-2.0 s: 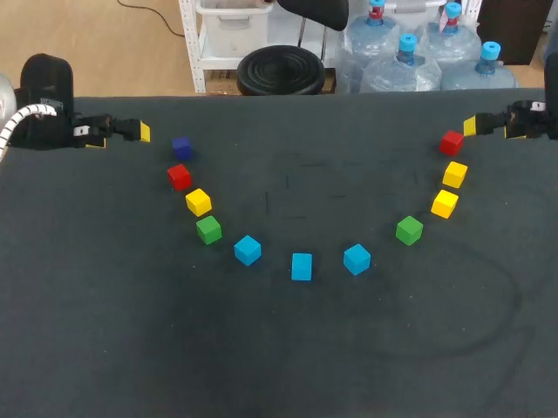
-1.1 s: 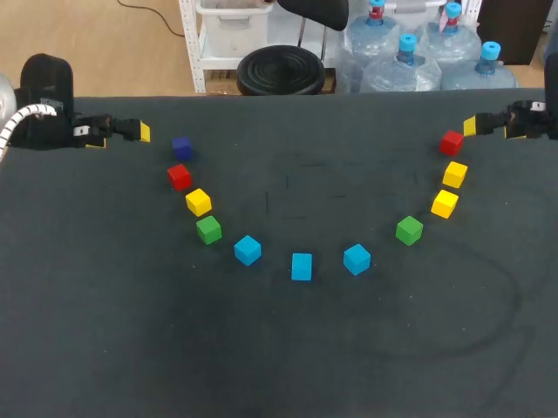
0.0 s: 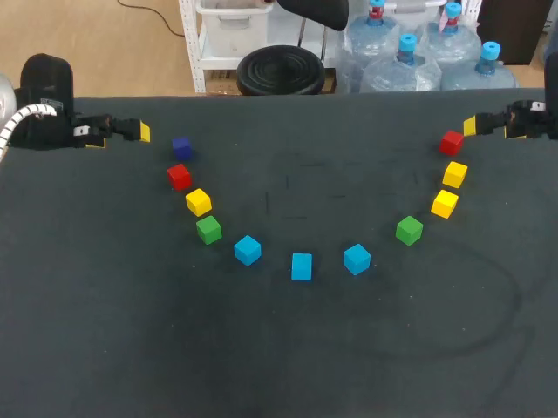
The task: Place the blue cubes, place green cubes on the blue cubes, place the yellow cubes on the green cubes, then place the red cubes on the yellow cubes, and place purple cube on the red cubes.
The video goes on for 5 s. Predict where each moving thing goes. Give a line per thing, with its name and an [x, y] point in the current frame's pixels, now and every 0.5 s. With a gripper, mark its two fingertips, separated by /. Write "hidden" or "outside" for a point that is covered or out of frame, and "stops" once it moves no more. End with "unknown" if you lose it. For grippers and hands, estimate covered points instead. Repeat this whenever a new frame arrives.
robot's right gripper: [468, 131]/[507, 134] [468, 131]/[507, 134] [468, 131]/[507, 134] [457, 141]/[494, 137] [431, 156]/[460, 139] [396, 179]/[422, 162] [375, 215]/[400, 188] [358, 230]/[386, 201] [359, 228]/[388, 201] [357, 246]/[392, 223] [344, 262]/[381, 236]

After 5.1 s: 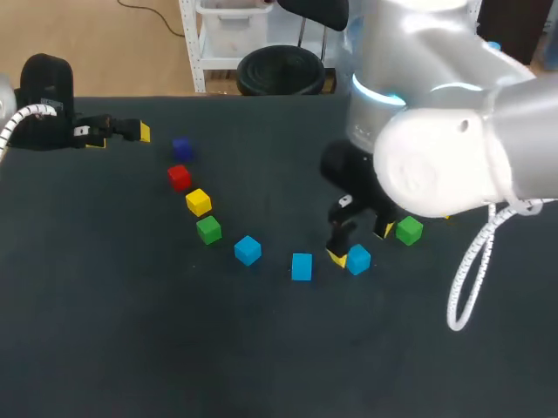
light blue cube: [357, 259] [357, 259] [357, 259] [354, 257] [343, 250] [342, 239] [334, 222] [333, 212] [330, 212] [325, 214] [325, 218]
robot's right gripper: [343, 263]/[380, 237] [343, 265]/[379, 241] [350, 261]/[369, 249] [353, 262]/[366, 254] [345, 256]/[355, 246] [341, 241]/[347, 230] [333, 224]/[338, 212] [337, 214]/[339, 203] [325, 208]/[325, 197] [327, 216]/[327, 205] [327, 221]/[326, 210]

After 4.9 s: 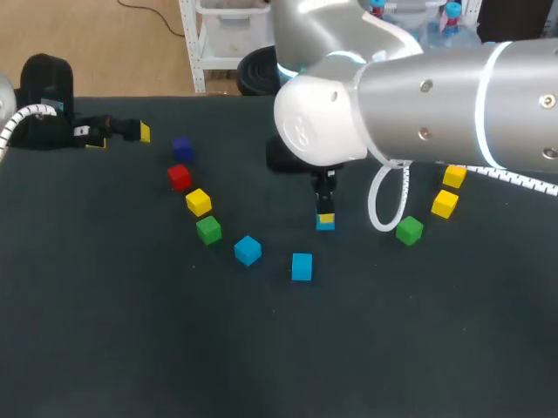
robot's right gripper: [328, 220]/[326, 209] [327, 223]/[326, 212] [327, 233]/[325, 205] [320, 225]/[320, 191] [306, 232]/[307, 197] [299, 261]/[299, 224] [302, 279]/[301, 240] [300, 288]/[301, 248] [302, 280]/[303, 260] [302, 272]/[302, 257] [302, 255]/[302, 247]

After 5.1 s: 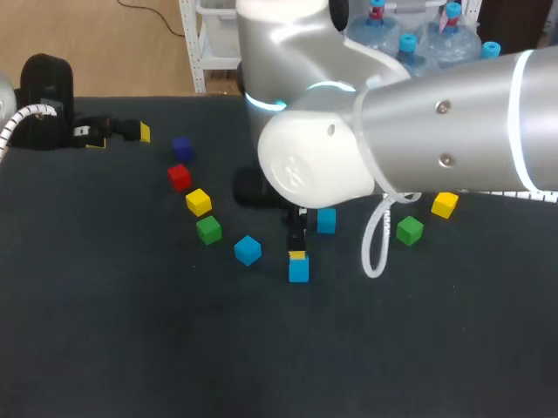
light blue cube: [299, 268] [299, 268] [299, 268] [299, 268] [298, 265] [302, 248] [299, 234] [300, 228] [301, 223] stops
robot's right gripper: [299, 256]/[299, 247] [298, 279]/[298, 243] [304, 289]/[304, 251] [301, 276]/[301, 262] [301, 271]/[301, 257] [304, 254]/[304, 241] [301, 240]/[301, 227] [302, 234]/[303, 221] [302, 228]/[303, 216] stops

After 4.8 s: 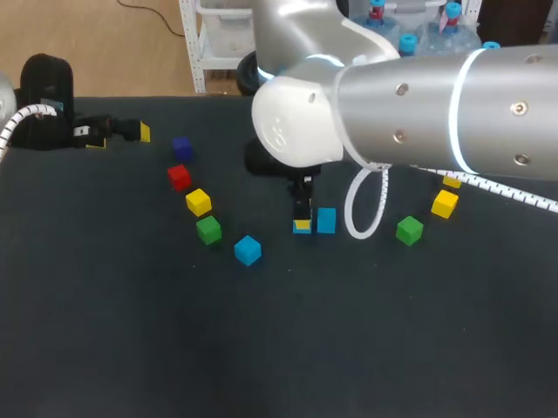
robot's right gripper: [304, 227]/[305, 215] [306, 229]/[306, 217] [305, 230]/[305, 218] [304, 237]/[305, 210] [316, 231]/[320, 197] [328, 236]/[331, 202] [330, 227]/[331, 213] [332, 227]/[333, 215] [331, 227]/[330, 216] stops

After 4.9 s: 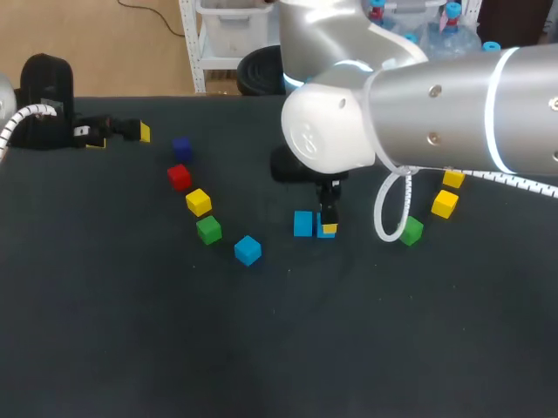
robot's left gripper: [103, 142]/[145, 137] [103, 142]/[145, 137] [103, 142]/[145, 137] [103, 142]/[145, 137] [104, 142]/[145, 137] [103, 142]/[145, 137] [103, 142]/[145, 137] [103, 142]/[145, 137] [103, 142]/[145, 137] [108, 133]/[149, 134] [138, 166]/[176, 185]
robot's right gripper: [330, 231]/[329, 219] [331, 230]/[330, 218] [331, 232]/[329, 217] [333, 232]/[332, 198] [343, 215]/[346, 180] [345, 214]/[356, 178] [351, 210]/[364, 170] [362, 198]/[379, 156] [374, 188]/[393, 146] stops

